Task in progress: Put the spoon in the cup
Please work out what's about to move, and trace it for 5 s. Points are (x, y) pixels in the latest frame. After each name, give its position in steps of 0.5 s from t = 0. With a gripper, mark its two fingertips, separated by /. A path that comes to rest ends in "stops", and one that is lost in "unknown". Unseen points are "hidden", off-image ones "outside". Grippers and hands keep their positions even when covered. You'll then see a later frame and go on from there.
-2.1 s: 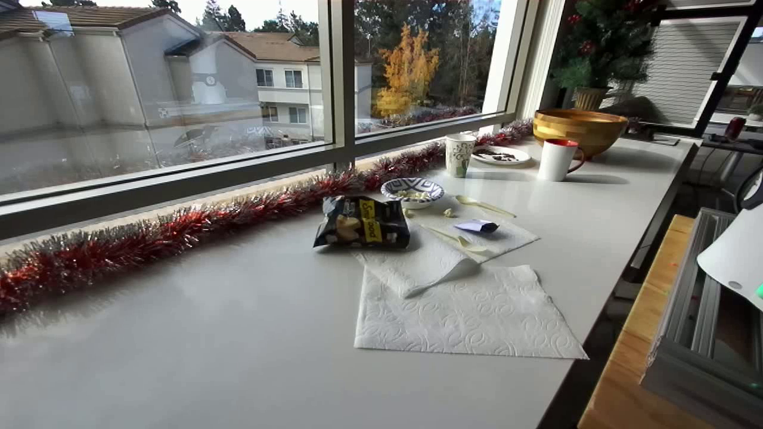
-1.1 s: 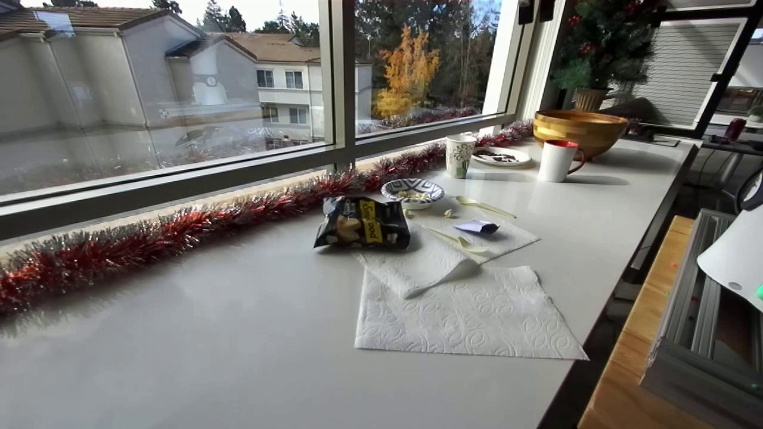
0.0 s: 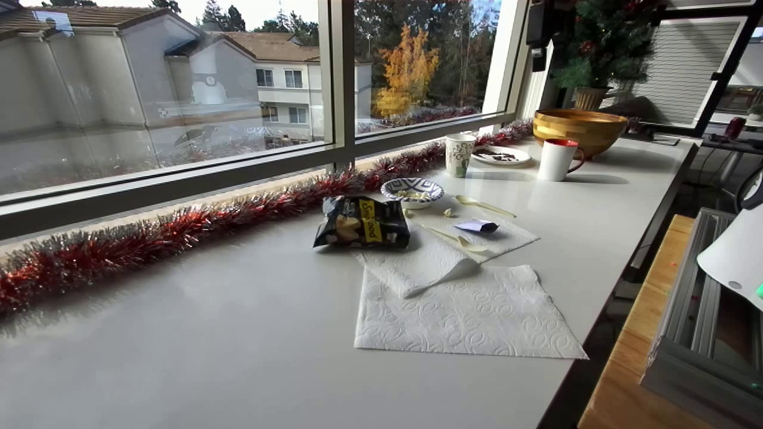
pale yellow plastic spoon: (484, 206) (484, 206) (484, 206) (484, 206) (484, 206) (484, 206) (484, 206) (484, 206) (484, 206) (484, 206) (498, 172)
gripper: (558, 68)/(540, 72) (571, 97)/(555, 101) (566, 125)/(555, 129) (549, 163)/(540, 170) (526, 184)/(516, 193) (503, 190)/(492, 199) (494, 197)/(485, 203) (489, 203)/(486, 205) (491, 204)/(486, 208) (492, 206)/(487, 209) (500, 186)/(498, 188)

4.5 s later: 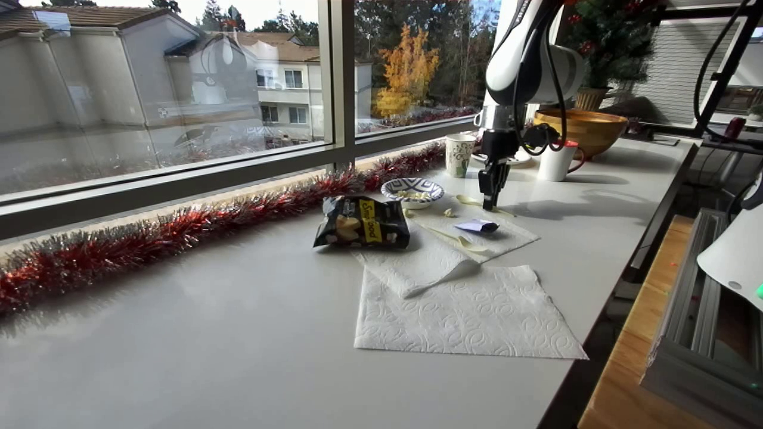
pale yellow plastic spoon: (484, 206) (499, 170) (513, 135) (518, 108) (523, 82) (525, 68) (522, 79) (514, 91) (500, 105) (487, 117) (478, 126)
gripper: (491, 206)/(488, 209) (502, 183)/(500, 184) (529, 140)/(526, 142) (537, 139)/(535, 141) (523, 82)/(523, 84) (535, 60)/(536, 61) (528, 78)/(528, 79) (522, 83)/(523, 84) (506, 102)/(507, 102) (492, 109)/(493, 110) (483, 121)/(484, 122)

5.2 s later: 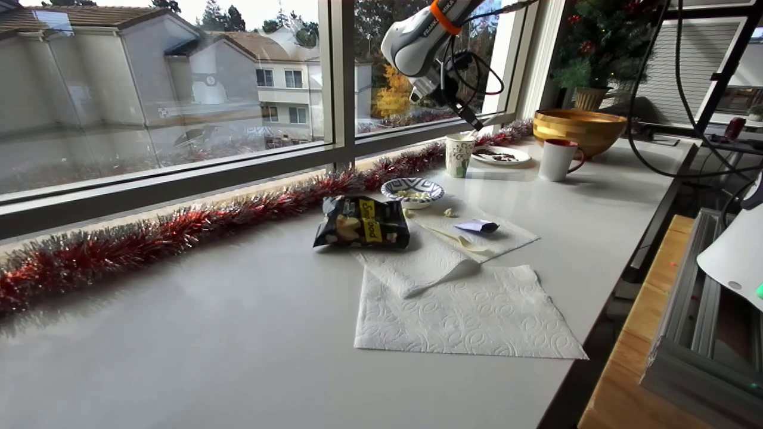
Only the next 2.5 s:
pale yellow plastic spoon: (475, 130) (469, 135) (463, 139) (459, 143) stops
gripper: (481, 126)/(482, 127) (475, 135)/(476, 136) (468, 134)/(471, 138) (462, 105)/(468, 114) (471, 86)/(471, 89) (481, 63)/(479, 60)

